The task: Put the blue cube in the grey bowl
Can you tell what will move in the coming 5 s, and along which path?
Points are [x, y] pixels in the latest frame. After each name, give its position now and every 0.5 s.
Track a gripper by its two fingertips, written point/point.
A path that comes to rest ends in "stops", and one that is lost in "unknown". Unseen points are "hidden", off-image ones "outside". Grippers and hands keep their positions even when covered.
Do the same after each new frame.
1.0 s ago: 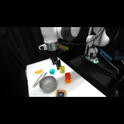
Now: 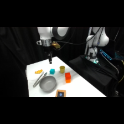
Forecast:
blue cube: [52, 71] [52, 71] [52, 71] [52, 71] [52, 71] [52, 71] [52, 71] [52, 71] [52, 72] [51, 70] [51, 68]
robot gripper: [51, 63]/[49, 59] [49, 63]/[49, 59] [49, 66]/[50, 62] [50, 68]/[52, 64] [51, 70]/[54, 66] [51, 71]/[53, 67] [52, 72]/[53, 68] [51, 74]/[53, 69] [51, 73]/[52, 70] [51, 72]/[52, 69] [51, 69]/[51, 66]

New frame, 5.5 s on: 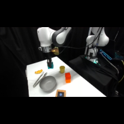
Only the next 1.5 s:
blue cube: [50, 65] [50, 72] [50, 79] [51, 84]
robot gripper: [50, 67]/[51, 64] [50, 74]/[50, 70] [49, 80]/[49, 76] [50, 84]/[50, 79]

